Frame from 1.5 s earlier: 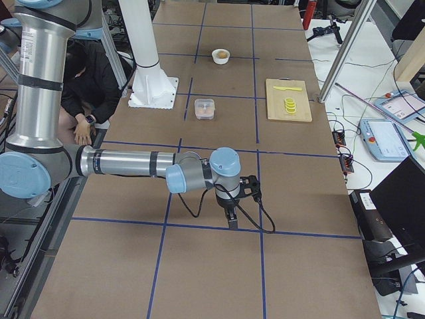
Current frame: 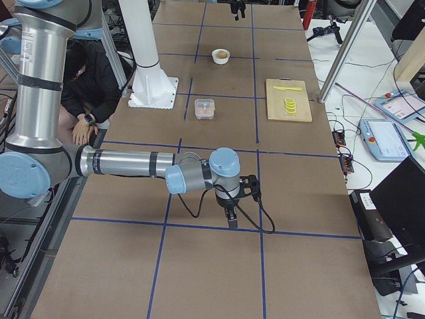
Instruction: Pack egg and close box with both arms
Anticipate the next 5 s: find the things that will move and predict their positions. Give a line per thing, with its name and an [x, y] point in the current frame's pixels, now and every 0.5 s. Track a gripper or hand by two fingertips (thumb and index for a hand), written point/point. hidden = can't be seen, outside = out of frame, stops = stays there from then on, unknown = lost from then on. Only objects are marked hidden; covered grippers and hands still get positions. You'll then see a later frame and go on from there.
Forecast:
hand on the left: [84, 125]/[81, 133] [84, 125]/[81, 133] [83, 125]/[81, 133] [81, 124]/[78, 132] [78, 124]/[75, 132] [75, 124]/[72, 132] [72, 124]/[67, 132] [68, 124]/[62, 132] [66, 123]/[59, 131] [68, 123]/[61, 131] [71, 124]/[66, 131]
hand on the right: [73, 134]/[74, 144] [73, 134]/[74, 144] [72, 134]/[73, 143] [70, 132]/[70, 142] [67, 130]/[66, 141] [65, 128]/[63, 140] [62, 129]/[60, 139] [59, 129]/[58, 139] [58, 129]/[56, 138] [60, 129]/[57, 139] [64, 130]/[61, 140]
robot's left gripper: [243, 20]/[237, 22] [228, 41]/[226, 44] [221, 50]/[221, 55] [220, 52]/[219, 57] [220, 53]/[220, 58] [220, 54]/[219, 59] [221, 57]/[221, 62] [222, 58]/[221, 62] [223, 58]/[222, 62] [223, 58]/[223, 62] [228, 51]/[226, 54]

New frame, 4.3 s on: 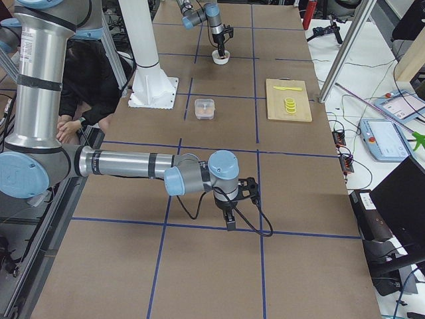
brown egg: [222, 54] [226, 52] [229, 49] [228, 52] [219, 70] [209, 87] [206, 97] [206, 101] [207, 105] stops
hand on the left: [67, 123]/[60, 131] [70, 123]/[64, 131] [73, 124]/[69, 131] [77, 125]/[73, 132] [81, 126]/[76, 136] [85, 128]/[80, 139] [84, 126]/[80, 137] [80, 122]/[78, 132] [76, 118]/[75, 127] stops
hand on the right: [58, 129]/[56, 138] [62, 130]/[60, 139] [66, 130]/[63, 141] [71, 130]/[68, 141] [77, 128]/[76, 141] [84, 126]/[85, 140] [82, 124]/[84, 138] [75, 122]/[76, 136] [68, 120]/[68, 134] stops
robot's left gripper: [223, 58]/[223, 62] [225, 54]/[224, 58] [231, 48]/[228, 50] [235, 51]/[230, 52] [224, 70]/[217, 71] [211, 89]/[203, 90] [207, 100]/[199, 101] [206, 101]/[198, 102] [207, 99]/[196, 101] [213, 96]/[198, 97] [223, 84]/[209, 87]

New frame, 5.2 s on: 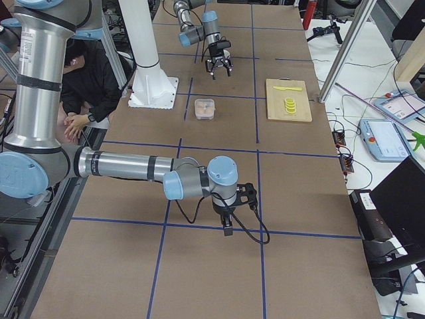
robot's left gripper: [229, 77]/[215, 80] [256, 40]/[247, 47] [266, 9]/[260, 19] outside/[254, 2] outside outside outside outside stops
robot's right gripper: [223, 210]/[227, 232] [223, 211]/[226, 233] [222, 212]/[226, 235] [224, 211]/[228, 233] [233, 205]/[237, 227] [234, 187]/[238, 208] [231, 162]/[233, 179] [223, 141]/[223, 142] [218, 113]/[218, 113] [210, 101]/[210, 101] [214, 112]/[214, 112]

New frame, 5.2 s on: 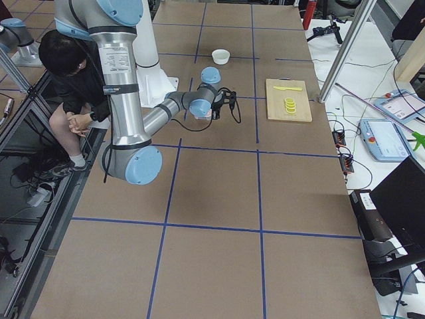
hand on the left: [74, 118]/[76, 129] [75, 119]/[74, 131] [75, 120]/[73, 132] [75, 120]/[72, 134] outside outside outside [84, 120]/[81, 131] stops
hand on the right: [68, 119]/[70, 131] [69, 121]/[70, 133] [71, 123]/[71, 135] [74, 125]/[74, 136] [81, 126]/[83, 136] [84, 126]/[86, 136] [79, 125]/[82, 134] [76, 125]/[80, 134] [76, 128]/[81, 136] stops
robot's right gripper: [218, 119]/[218, 119] [224, 156]/[224, 156] [229, 206]/[229, 206] [224, 211]/[227, 229] [223, 203]/[225, 225] [220, 205]/[222, 228] [218, 207]/[220, 229] stops

